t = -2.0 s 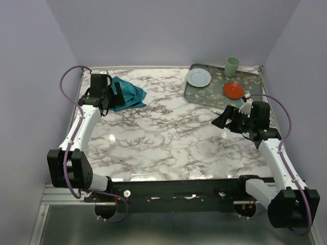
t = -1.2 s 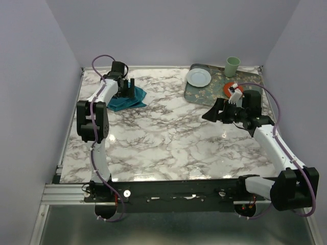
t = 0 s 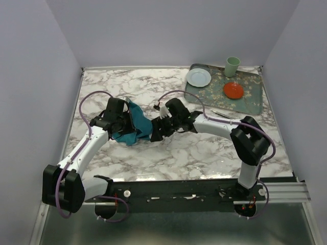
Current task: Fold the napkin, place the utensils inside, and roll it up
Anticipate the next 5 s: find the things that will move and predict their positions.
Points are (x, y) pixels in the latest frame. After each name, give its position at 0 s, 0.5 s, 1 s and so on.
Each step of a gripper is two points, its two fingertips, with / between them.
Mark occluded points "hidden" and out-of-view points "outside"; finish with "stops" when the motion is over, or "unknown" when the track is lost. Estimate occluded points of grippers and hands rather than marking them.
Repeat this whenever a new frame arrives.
teal cloth napkin: (132, 125) (132, 125) (127, 112) (122, 100) (120, 115) (124, 130) (130, 130) (131, 129) (131, 129) (149, 125) (150, 127)
robot's left gripper: (136, 130)/(136, 130) (138, 130)/(138, 130) (131, 119)/(131, 119) (91, 48)/(91, 48) (60, 66)/(60, 66) (66, 77)/(66, 77) (97, 94)/(108, 91) (111, 110)/(118, 107) (138, 130)/(143, 129) (162, 125)/(168, 123) (124, 114)/(137, 109)
robot's right gripper: (152, 140)/(159, 135) (146, 140)/(154, 135) (148, 140)/(148, 140) (179, 68)/(179, 68) (189, 83)/(189, 83) (190, 98)/(190, 98) (180, 108)/(182, 107) (165, 109)/(172, 107) (169, 115)/(174, 116) (181, 111)/(186, 112) (165, 123)/(173, 122)

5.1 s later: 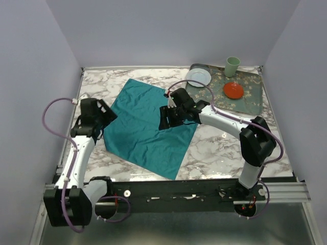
teal cloth napkin: (150, 128) (150, 128) (150, 128) (153, 128) (155, 128) (155, 127) (154, 127) (149, 128) (145, 129) (143, 129) (139, 130)
robot's left gripper: (103, 123)/(116, 114) (101, 145)/(109, 135) (109, 121)/(109, 121) (98, 122)/(112, 113) (123, 122)/(131, 118) (128, 128)/(132, 124) (128, 125)/(128, 125) (81, 144)/(85, 135) (99, 128)/(106, 122) (103, 126)/(108, 123) (90, 136)/(95, 131)
robot's right gripper: (160, 128)/(168, 126) (157, 137)/(165, 134) (157, 136)/(165, 134) (157, 136)/(165, 134) (159, 136)/(167, 134) (161, 136)/(169, 134) (161, 135)/(169, 133) (164, 133)/(172, 131) (170, 133)/(178, 131) (159, 150)/(165, 146) (157, 151)/(163, 148)

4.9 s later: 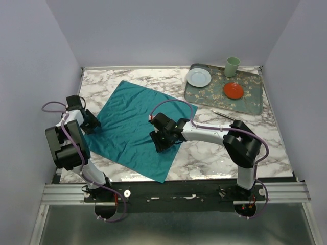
robot's left gripper: (94, 132)/(99, 127) (98, 135)/(107, 129) (135, 128)/(145, 126) (149, 136)/(161, 137) (157, 149)/(168, 154) (163, 169)/(170, 176) (160, 175)/(165, 180) (160, 177)/(166, 183) (162, 177)/(165, 180) (165, 179)/(165, 179) (165, 165)/(165, 165)
robot's right gripper: (158, 150)/(164, 147) (163, 146)/(169, 143) (183, 107)/(185, 108) (182, 112)/(182, 112) (185, 112)/(187, 112) (187, 110)/(192, 110) (190, 123)/(195, 123) (190, 123)/(195, 123) (190, 125)/(195, 125) (190, 125)/(195, 125) (196, 118)/(201, 118)

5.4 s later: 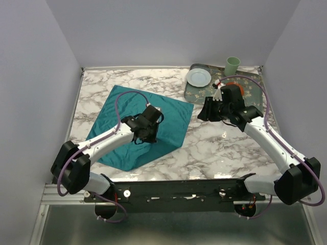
teal cloth napkin: (137, 128) (133, 120) (131, 116) (130, 115) stops
robot's left gripper: (153, 141)/(153, 141) (133, 114)/(133, 114) (124, 97)/(124, 97) (120, 92)/(120, 92) (118, 89)/(118, 89) (117, 88)/(117, 88) (115, 88)/(115, 88) (114, 86)/(114, 86) (113, 88)/(115, 89) (100, 78)/(113, 78) (119, 115)/(124, 113)
robot's right gripper: (199, 116)/(204, 116) (195, 117)/(201, 116) (193, 119)/(199, 119) (193, 119)/(198, 119) (193, 120)/(198, 119) (192, 120)/(198, 120) (192, 120)/(198, 120) (192, 120)/(197, 120) (192, 120)/(197, 120) (187, 117)/(192, 117) (171, 100)/(174, 101)

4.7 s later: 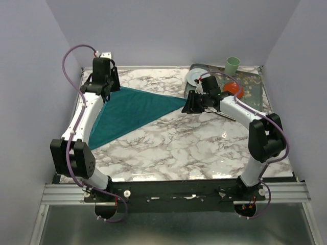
robot's left gripper: (111, 87)/(118, 86) (112, 117)/(116, 116) (97, 138)/(99, 135) (90, 142)/(91, 140) (90, 139)/(92, 137) (86, 143)/(87, 141) (80, 141)/(82, 138) (75, 150)/(77, 147) (75, 155)/(77, 152) (104, 118)/(113, 111) (170, 108)/(181, 111)
robot's right gripper: (182, 111)/(187, 112) (167, 104)/(169, 104) (168, 110)/(169, 110) (174, 107)/(176, 108) (171, 101)/(173, 102) (171, 109)/(173, 110) (171, 108)/(173, 109) (173, 104)/(175, 105) (179, 106)/(181, 107) (182, 95)/(190, 98) (221, 112)/(229, 120)

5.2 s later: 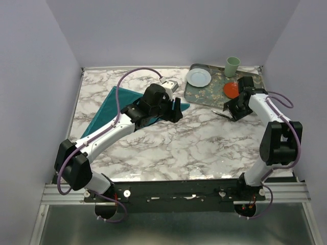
metal fork: (223, 115) (223, 115) (223, 115) (218, 121) (212, 127) (205, 132) (198, 133) (182, 134) (167, 135) stops
robot's left gripper: (171, 112)/(182, 116) (167, 111)/(178, 117) (166, 110)/(178, 118) (168, 110)/(180, 117) (186, 124)/(197, 134) (199, 129)/(208, 141) (198, 137)/(198, 137) (175, 133)/(175, 133) (170, 139)/(170, 139) stops
robot's right gripper: (225, 111)/(230, 120) (228, 113)/(230, 119) (226, 114)/(228, 119) (227, 118)/(227, 118) (222, 123)/(222, 123) (213, 127)/(213, 127) (208, 128)/(208, 128) (201, 117)/(209, 120) (186, 116)/(194, 115) (183, 124)/(184, 122) (183, 123)/(183, 122)

